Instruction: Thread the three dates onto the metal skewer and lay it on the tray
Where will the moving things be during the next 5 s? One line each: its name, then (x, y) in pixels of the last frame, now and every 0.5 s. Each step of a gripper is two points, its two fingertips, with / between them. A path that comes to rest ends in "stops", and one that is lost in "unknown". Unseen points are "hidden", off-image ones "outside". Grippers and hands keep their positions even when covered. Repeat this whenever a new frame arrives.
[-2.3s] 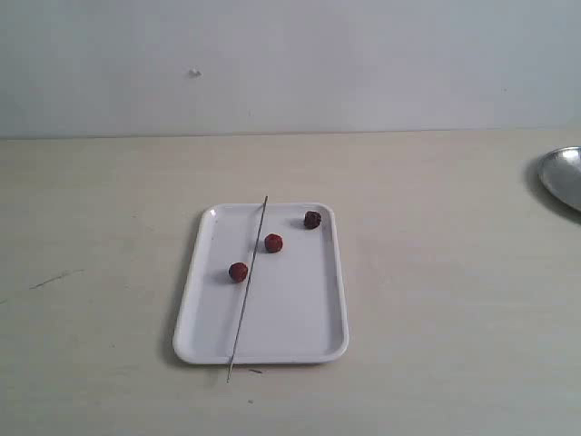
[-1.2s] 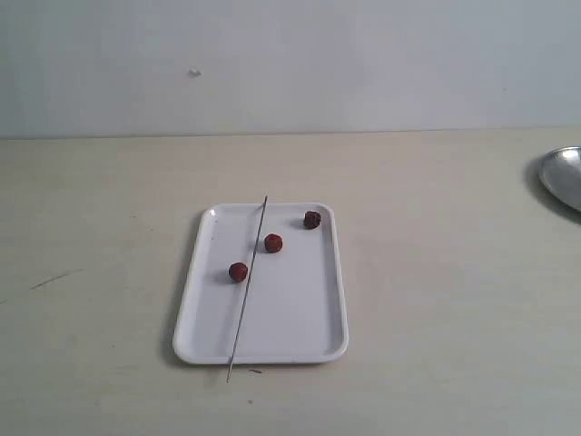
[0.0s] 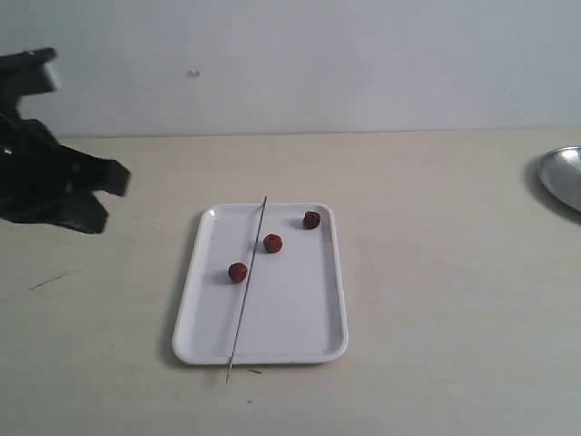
thin metal skewer: (247, 289) (247, 289) (247, 289) (247, 289) (247, 289) (247, 274) (247, 235) (182, 225) (108, 269) (93, 302) (102, 312)
round red date: (273, 243) hidden hidden hidden hidden (280, 245) (297, 251) (303, 253) stops
robot's left gripper: (103, 221)/(104, 221) (241, 290)/(267, 298) (231, 300)/(263, 312) (239, 306)/(269, 317) (240, 309)/(270, 320) (254, 317)/(256, 317) (252, 282)/(254, 283) (168, 228)/(170, 229) (85, 306)/(88, 307) (116, 339)/(118, 341) (105, 350)/(107, 351)

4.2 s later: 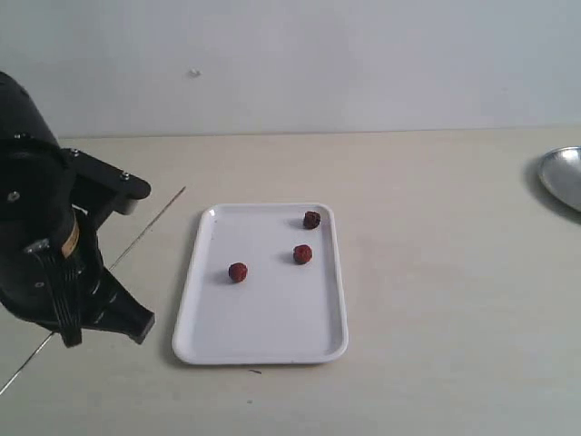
thin metal skewer: (87, 296) (97, 306) (106, 316) (104, 313) (91, 321) (74, 321) (66, 332) (64, 337) stops
robot's left gripper: (78, 322)/(80, 323) (109, 346)/(111, 348) (98, 352)/(100, 353) (92, 349)/(95, 351) (88, 355)/(91, 356) (57, 360)/(59, 361) (53, 367)/(56, 368) (50, 378)/(52, 379) stops
robot's right gripper: outside outside outside outside (376, 103)/(377, 103) (264, 228)/(273, 222) (220, 281)/(245, 254) (219, 269)/(242, 242) (228, 284)/(251, 257) (224, 282)/(247, 255) (229, 290)/(251, 263)

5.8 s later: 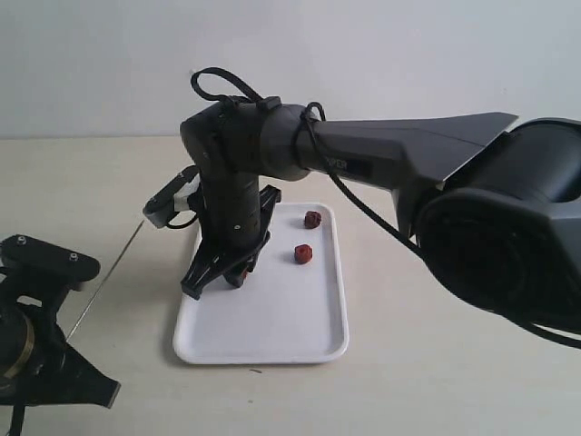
thin metal skewer: (68, 338) (145, 302) (222, 266) (276, 251) (308, 225) (294, 214) (298, 200) (290, 186) (291, 188) stops
robot's left gripper: (54, 377)/(56, 378) (101, 362)/(103, 363) (199, 322)/(201, 323) (261, 293)/(263, 294) (318, 268)/(319, 267) (302, 248)/(303, 247) (314, 231)/(314, 230) (303, 215)/(303, 213) stops
robot's right gripper: (234, 284)/(247, 269) (255, 224)/(268, 215) (261, 140)/(276, 142) (274, 84)/(285, 91) (292, 44)/(297, 56) (293, 42)/(298, 55) (293, 42)/(298, 55) (294, 47)/(299, 58) (294, 49)/(299, 61) (294, 48)/(299, 60) (286, 47)/(291, 59)

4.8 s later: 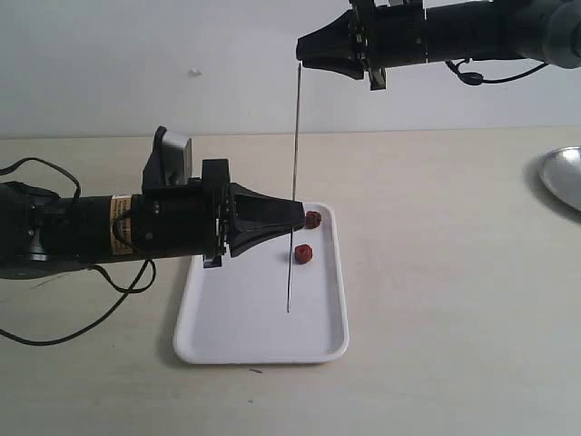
thin metal skewer: (294, 187) (294, 188) (294, 188) (294, 188) (295, 174) (295, 152) (292, 114) (288, 83) (286, 75) (285, 72) (287, 85)
robot's left gripper: (307, 215)/(307, 214) (307, 216)/(307, 214) (307, 216)/(307, 215) (307, 215)/(307, 214) (306, 208)/(306, 207) (309, 174)/(310, 172) (301, 137)/(302, 136) (296, 104)/(297, 103) (291, 94)/(292, 92) (290, 91)/(291, 89) (287, 97)/(288, 96)
robot's right gripper: (294, 47)/(299, 59) (284, 52)/(289, 63) (284, 51)/(290, 62) (284, 51)/(290, 62) (284, 51)/(290, 62) (285, 47)/(290, 58) (284, 48)/(290, 59) (283, 47)/(288, 59) (281, 44)/(291, 66) (279, 42)/(292, 68) (277, 32)/(295, 69)

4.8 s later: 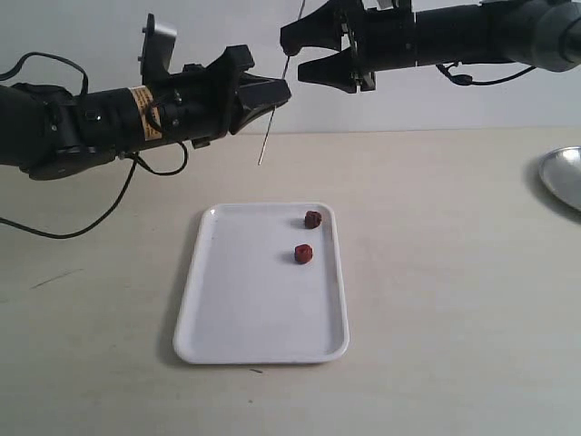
thin metal skewer: (285, 71) (290, 105) (236, 189) (216, 192) (196, 196) (176, 199) stops
round red date: (291, 46) (298, 90) (248, 173) (228, 176) (209, 178) (189, 181) stops
robot's left gripper: (290, 89)/(291, 88) (292, 125)/(293, 124) (237, 207)/(238, 206) (194, 222)/(195, 221) (174, 222)/(175, 221) stops
robot's right gripper: (277, 37)/(294, 73) (292, 44)/(314, 77) (355, 70)/(391, 76) (306, 179)/(336, 157) (304, 213)/(325, 185) (303, 229)/(322, 201) (303, 227)/(320, 203) (303, 231)/(320, 206) (295, 232)/(313, 209) (302, 239)/(319, 216) (302, 235)/(318, 217)

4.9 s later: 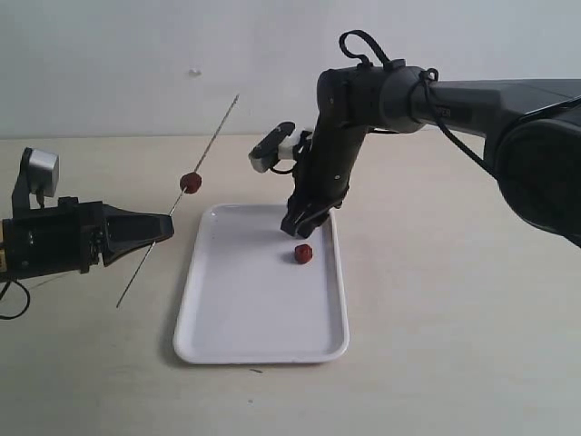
thin metal skewer: (178, 200) (178, 202) (178, 202) (178, 202) (179, 203) (179, 204) (190, 209) (208, 206) (236, 190) (265, 183) (290, 186)
round red date: (191, 183) (192, 184) (192, 184) (192, 184) (192, 186) (192, 186) (204, 190) (222, 186) (246, 171) (273, 163) (298, 165)
robot's left gripper: (175, 225)/(176, 224) (175, 226)/(176, 226) (175, 226)/(176, 226) (176, 227)/(176, 226) (176, 228)/(176, 228) (176, 229)/(177, 228) (177, 231)/(177, 230) (220, 226)/(220, 225) (224, 205)/(224, 204) (271, 204)/(271, 203) (303, 212)/(303, 210)
robot's right gripper: (303, 235)/(318, 217) (301, 233)/(320, 218) (301, 231)/(319, 221) (303, 230)/(317, 222) (303, 229)/(316, 223) (299, 197)/(312, 192) (303, 131)/(317, 128) (273, 64)/(285, 70) (318, 51)/(324, 60) (317, 67)/(322, 76) (319, 63)/(325, 72)

